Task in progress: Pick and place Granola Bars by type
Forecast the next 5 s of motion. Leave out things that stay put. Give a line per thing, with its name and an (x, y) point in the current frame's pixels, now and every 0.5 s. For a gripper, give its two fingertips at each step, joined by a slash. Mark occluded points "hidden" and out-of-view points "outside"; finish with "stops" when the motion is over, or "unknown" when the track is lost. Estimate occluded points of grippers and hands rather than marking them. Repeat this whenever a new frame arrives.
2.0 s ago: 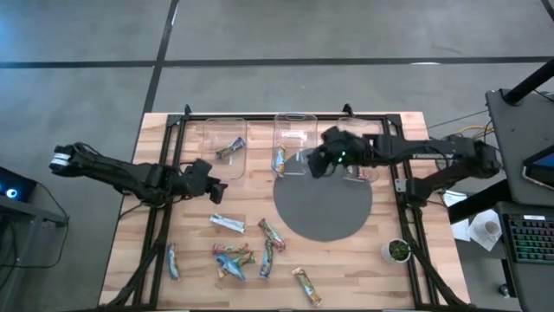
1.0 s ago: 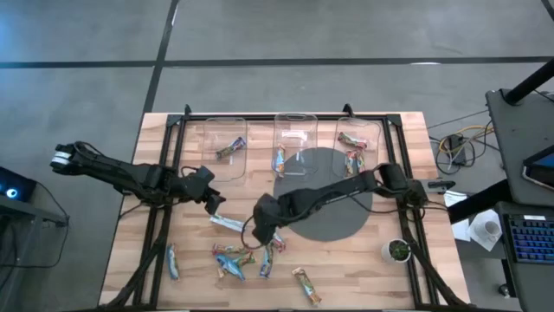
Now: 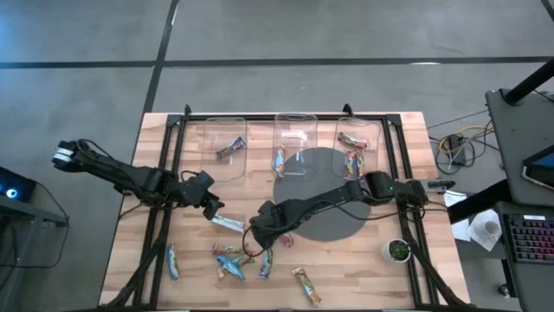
red granola bar: (279, 231) (284, 195) (308, 160) (343, 146) (353, 150) stops
white and blue granola bar: (228, 223) (228, 223) (228, 223) (228, 223) (228, 223) (228, 223) (228, 223) (227, 222) (224, 227) (227, 220) (255, 161)
robot's left gripper: (219, 199)/(224, 204) (219, 199)/(224, 204) (219, 197)/(224, 202) (219, 189)/(225, 194) (217, 191)/(222, 196) (220, 202)/(221, 211) (230, 215)/(230, 224) (228, 218)/(227, 227) (224, 224)/(224, 230) (225, 231)/(225, 232) (257, 151)/(257, 150)
robot's right gripper: (273, 230)/(278, 225) (267, 217)/(268, 216) (302, 152)/(303, 151) (348, 141)/(349, 140) (354, 148)/(360, 147) (338, 127)/(350, 123) (339, 120)/(350, 115) (338, 121)/(349, 116) (338, 121)/(348, 116) (335, 120)/(346, 116) (324, 122)/(334, 119)

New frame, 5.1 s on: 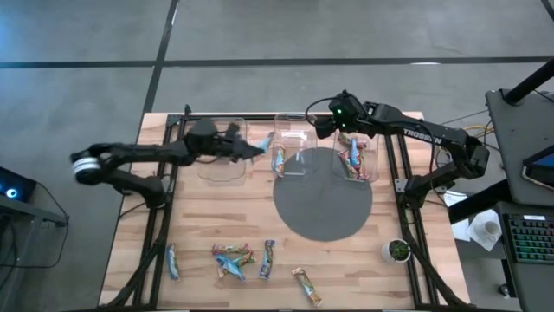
white and blue granola bar: (261, 147) (272, 145) (282, 142) (287, 143) (289, 150) (296, 161) (299, 165) stops
robot's left gripper: (264, 151)/(264, 151) (291, 134)/(292, 134) (289, 139)/(292, 139) (289, 141)/(292, 141) (289, 144)/(291, 146) (290, 142)/(293, 147) (275, 145)/(278, 151) (241, 141)/(245, 148) (227, 152)/(232, 158) (225, 154)/(229, 160) (222, 156)/(225, 162)
robot's right gripper: (324, 122)/(334, 119) (325, 121)/(335, 118) (327, 121)/(337, 118) (327, 119)/(338, 116) (327, 119)/(338, 116) (328, 122)/(338, 119) (322, 125)/(332, 121) (306, 149)/(314, 143) (306, 203)/(314, 197) (300, 257)/(308, 249) (298, 291)/(307, 283)

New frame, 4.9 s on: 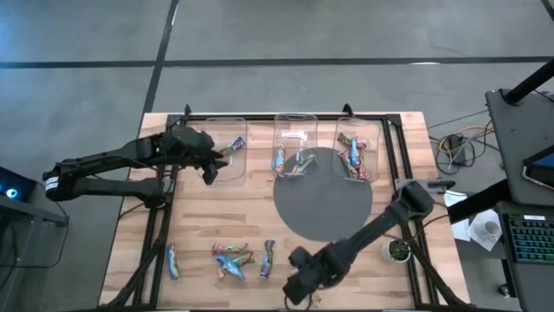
yellow granola bar: (306, 286) (306, 287) (305, 288) (303, 255) (301, 223) (301, 193) (302, 164) hidden hidden (302, 146) (302, 146)
robot's left gripper: (223, 156)/(226, 162) (220, 157)/(223, 164) (220, 158)/(224, 164) (220, 158)/(224, 164) (220, 159)/(224, 165) (221, 161)/(225, 166) (220, 158)/(225, 162) (220, 157)/(225, 161) (216, 185)/(219, 192) (216, 196)/(217, 204) (219, 198)/(221, 205)
robot's right gripper: (297, 286)/(306, 278) (308, 295)/(318, 287) (310, 296)/(319, 288) (315, 291)/(319, 288) (308, 241)/(309, 241) (299, 155)/(300, 155) (301, 135)/(306, 136) (281, 157)/(288, 151) (282, 184)/(289, 176) (281, 191)/(290, 185) (282, 197)/(291, 192)

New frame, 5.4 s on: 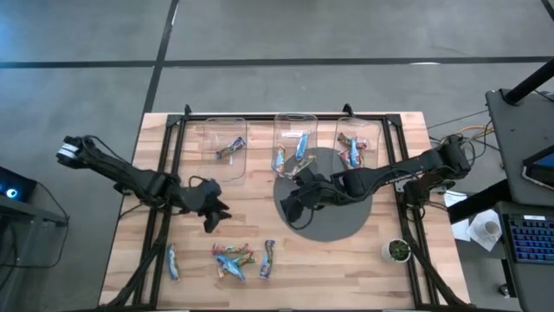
blue and yellow granola bar: (173, 262) (173, 262) (173, 262) (173, 262) (173, 262) (173, 262) (173, 263) (173, 264) (194, 242) (217, 208) (227, 192)
robot's left gripper: (229, 209)/(231, 215) (230, 223)/(232, 229) (205, 232)/(211, 235) (176, 247)/(183, 251) (165, 250)/(173, 253) (169, 253)/(177, 256) (168, 256)/(176, 259) (172, 256)/(177, 258) (198, 242)/(200, 243) (216, 193)/(217, 194) (220, 180)/(221, 181)
robot's right gripper: (282, 201)/(290, 194) (287, 200)/(294, 191) (292, 201)/(299, 192) (292, 200)/(299, 191) (292, 198)/(300, 189) (294, 195)/(301, 187) (295, 196)/(303, 187) (296, 194)/(303, 185) (294, 193)/(302, 184) (288, 194)/(296, 186) (269, 193)/(273, 186)

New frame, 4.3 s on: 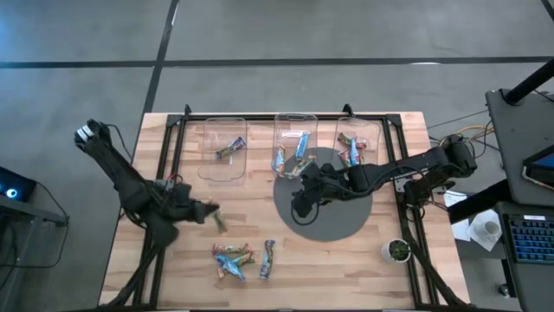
blue and yellow granola bar: (217, 217) (221, 195) (237, 185) (253, 181) (260, 185) (266, 186) (271, 176) (272, 172) (278, 162) (288, 149) (295, 147)
robot's left gripper: (217, 205)/(218, 206) (215, 181)/(216, 182) (235, 174)/(235, 176) (252, 170)/(251, 171) (261, 175)/(261, 177) (266, 175)/(266, 176) (271, 165)/(270, 166) (271, 157)/(271, 158) (269, 147)/(271, 151) (258, 166)/(262, 170) (256, 176)/(258, 182)
robot's right gripper: (294, 193)/(301, 184) (270, 194)/(274, 187) (269, 194)/(273, 187) (267, 197)/(270, 191) (264, 197)/(266, 190) (263, 197)/(267, 188) (265, 185)/(269, 180) (267, 174)/(269, 172) (270, 168)/(272, 166) (286, 150)/(289, 150) (290, 144)/(294, 144)

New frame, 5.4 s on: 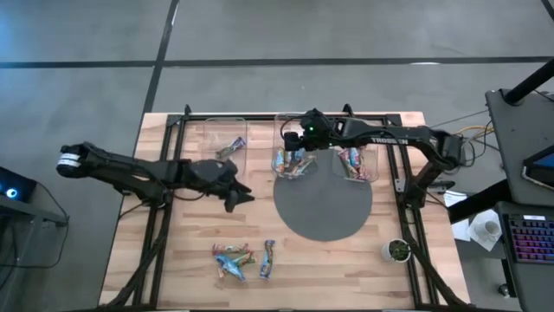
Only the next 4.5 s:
red and green granola bar: (231, 250) (231, 250) (231, 250) (231, 250) (231, 250) (231, 250) (231, 250) (231, 250) (232, 243) (232, 238)
robot's left gripper: (251, 191)/(254, 197) (234, 218)/(237, 226) (227, 233)/(229, 242) (228, 234)/(232, 241) (229, 233)/(233, 241) (237, 225)/(239, 234) (232, 238)/(232, 249) (234, 244)/(235, 255) (235, 243)/(236, 250) (248, 220)/(249, 224)
robot's right gripper: (287, 145)/(294, 145) (283, 196)/(288, 189) (290, 217)/(295, 208) (278, 213)/(282, 204) (280, 216)/(284, 207) (280, 211)/(285, 203) (281, 210)/(286, 202) (286, 204)/(292, 195) (288, 197)/(294, 188) (286, 199)/(290, 192)

